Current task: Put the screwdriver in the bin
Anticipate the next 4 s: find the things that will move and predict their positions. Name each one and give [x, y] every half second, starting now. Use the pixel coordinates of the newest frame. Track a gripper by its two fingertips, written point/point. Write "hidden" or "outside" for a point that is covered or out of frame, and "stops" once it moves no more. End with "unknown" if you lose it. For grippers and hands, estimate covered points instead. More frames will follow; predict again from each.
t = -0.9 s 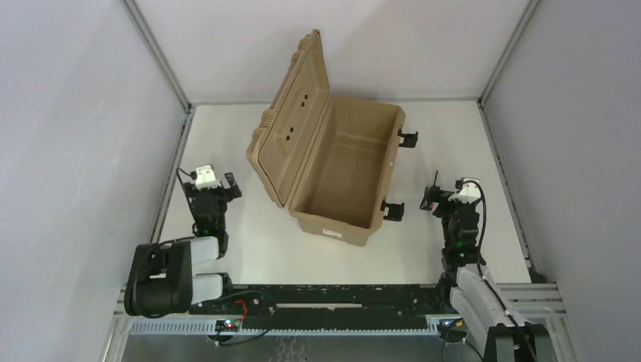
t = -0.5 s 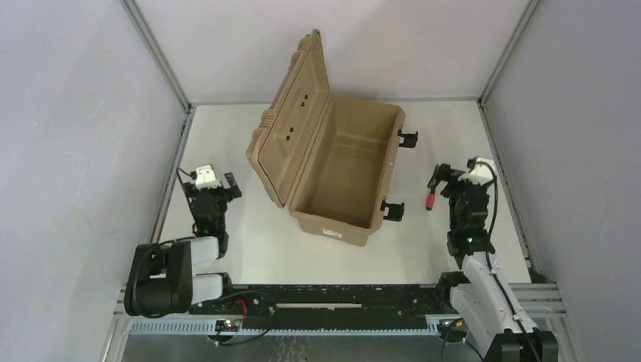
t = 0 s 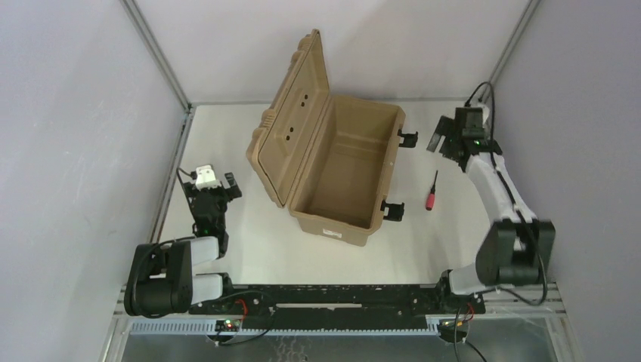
red-handled screwdriver: [432, 193] [432, 193] [435, 182] [384, 109] [341, 166] [342, 183] stops
right gripper: [431, 150]/[449, 157] [422, 195]/[442, 200] [431, 181]/[439, 184] [380, 117]/[389, 120] [337, 167]/[346, 167] [337, 180]/[349, 181] [327, 153]/[354, 158] [393, 124]/[416, 133] [419, 182]/[437, 188]

